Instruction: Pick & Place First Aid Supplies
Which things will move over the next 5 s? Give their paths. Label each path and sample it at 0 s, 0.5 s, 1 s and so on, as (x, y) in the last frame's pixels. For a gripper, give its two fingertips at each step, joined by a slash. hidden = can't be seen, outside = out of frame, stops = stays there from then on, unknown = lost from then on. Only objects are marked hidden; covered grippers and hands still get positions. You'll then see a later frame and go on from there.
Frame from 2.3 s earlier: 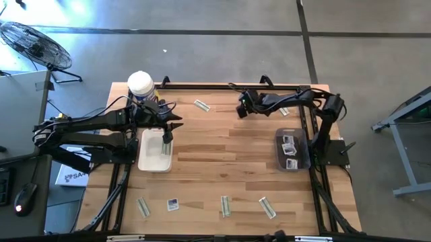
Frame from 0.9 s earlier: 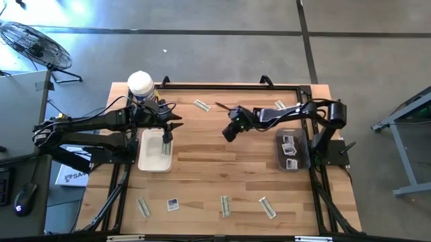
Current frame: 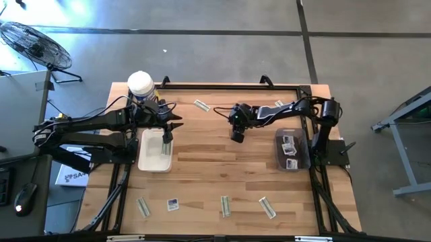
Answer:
wrapped adhesive bandage: hidden hidden hidden (223, 132) (214, 138) (211, 139) (210, 139) (209, 140) (207, 141) (193, 143) hidden
robot's left gripper: (182, 118)/(183, 123) (182, 118)/(183, 123) (182, 118)/(183, 123) (185, 122)/(186, 127) (197, 132)/(196, 137) (207, 137)/(206, 143) (210, 137)/(208, 146) (209, 141)/(208, 143) (208, 142)/(208, 142) (192, 141)/(192, 141) (168, 144)/(168, 144)
robot's right gripper: (233, 127)/(234, 124) (235, 128)/(236, 126) (234, 125)/(234, 125) (225, 130)/(225, 130) (216, 140)/(216, 140) (214, 143)/(214, 143) (211, 142)/(211, 142) (210, 142)/(210, 142) (209, 141)/(210, 138) (213, 138)/(213, 132) (214, 149)/(214, 142)

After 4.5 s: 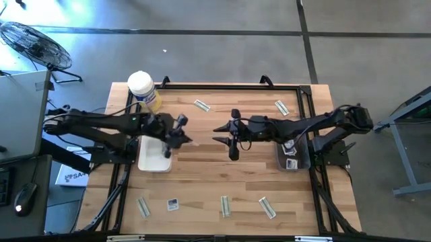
wrapped adhesive bandage: (193, 143) hidden hidden hidden hidden hidden hidden hidden hidden hidden (165, 146)
robot's left gripper: (192, 141)/(192, 141) (168, 144)/(168, 144) (163, 148)/(163, 148) (166, 148)/(166, 148) (169, 146)/(169, 146) (172, 146)/(170, 146) (170, 143)/(166, 144) (171, 141)/(167, 142) (172, 139)/(169, 143) (183, 141)/(182, 146) (186, 141)/(186, 146)
robot's right gripper: (213, 138)/(213, 132) (214, 149)/(214, 142) (216, 154)/(217, 148) (216, 155)/(217, 149) (216, 155)/(217, 148) (216, 153)/(217, 146) (216, 153)/(217, 146) (216, 152)/(217, 145) (218, 169)/(217, 162) (220, 201)/(219, 195) (222, 199)/(221, 193)

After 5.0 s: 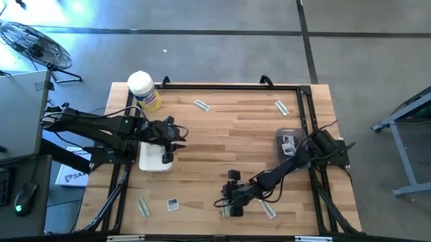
wrapped adhesive bandage: (225, 206) (225, 206) (224, 197) (222, 189) (220, 182) (216, 177) (214, 176) (213, 175) (212, 172) (212, 168) (211, 164)
robot's left gripper: (186, 141)/(186, 146) (191, 139)/(191, 144) (192, 141)/(192, 146) (194, 142)/(194, 147) (200, 150)/(200, 155) (205, 152)/(204, 161) (210, 154)/(208, 164) (210, 157)/(208, 167) (210, 162)/(208, 171) (214, 161)/(212, 170) (213, 165)/(213, 166)
robot's right gripper: (222, 199)/(221, 193) (222, 194)/(222, 189) (221, 186)/(221, 185) (219, 179)/(219, 178) (217, 174)/(217, 174) (215, 172)/(215, 172) (214, 171)/(214, 171) (212, 171)/(212, 171) (213, 167)/(213, 167) (212, 164)/(212, 164) (212, 161)/(212, 161)

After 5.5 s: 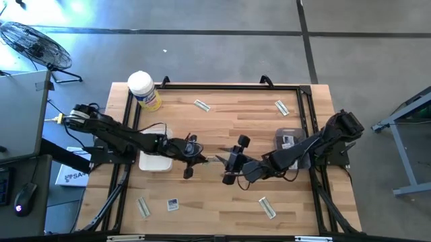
wrapped adhesive bandage: (211, 159) (176, 144) (164, 136) (167, 143) (172, 148) (173, 149) stops
robot's left gripper: (209, 161)/(209, 161) (177, 143)/(177, 143) (163, 135)/(163, 135) (166, 144)/(166, 144) (169, 148)/(169, 148) (170, 146)/(170, 146) (174, 151)/(174, 151) (177, 152)/(177, 152) (176, 151)/(178, 152) (174, 146)/(177, 148) (167, 145)/(169, 148)
robot's right gripper: (216, 155)/(219, 149) (217, 158)/(220, 151) (216, 160)/(219, 153) (216, 160)/(219, 153) (216, 161)/(218, 155) (216, 162)/(218, 155) (216, 162)/(218, 155) (216, 163)/(218, 156) (215, 164)/(218, 157) (215, 164)/(218, 157) (216, 167)/(218, 161)

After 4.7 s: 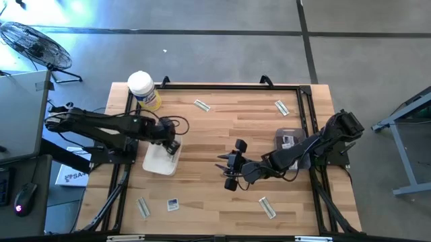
robot's left gripper: (171, 137)/(173, 140) (166, 147)/(167, 150) (174, 154)/(175, 157) (175, 146)/(175, 149) (175, 151)/(174, 155) (175, 148)/(175, 151) (176, 143)/(176, 147) (169, 143)/(169, 146) (168, 148)/(167, 151) (164, 146)/(163, 149) (168, 148)/(168, 151)
robot's right gripper: (216, 165)/(218, 158) (211, 166)/(213, 160) (207, 152)/(208, 146) stops

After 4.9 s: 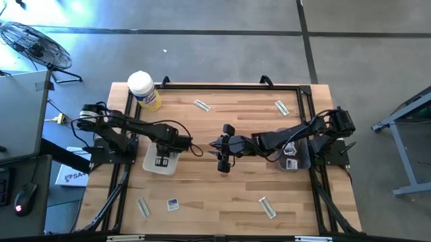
wrapped adhesive bandage: (171, 151) (175, 151) (178, 151) (179, 151) (178, 150) (177, 149) hidden hidden (166, 144) stops
wrapped adhesive bandage: (174, 151) (177, 151) (180, 151) (181, 151) (180, 150) (178, 148) (171, 145) hidden (168, 144) stops
robot's left gripper: (165, 148)/(164, 151) (172, 149)/(172, 152) (179, 149)/(178, 152) (177, 145)/(176, 148) (163, 142)/(163, 145) (159, 145)/(159, 148) (148, 147)/(148, 151) (144, 147)/(144, 151) (154, 178)/(155, 181) (152, 220)/(153, 224) (146, 218)/(147, 222)
robot's right gripper: (208, 151)/(209, 145) (209, 152)/(210, 145) (204, 156)/(205, 150) (204, 156)/(205, 150) (204, 154)/(205, 148) (204, 154)/(205, 148) (205, 154)/(206, 148) (205, 154)/(206, 149) (205, 154)/(206, 148) (205, 162)/(206, 156) (204, 158)/(205, 151)

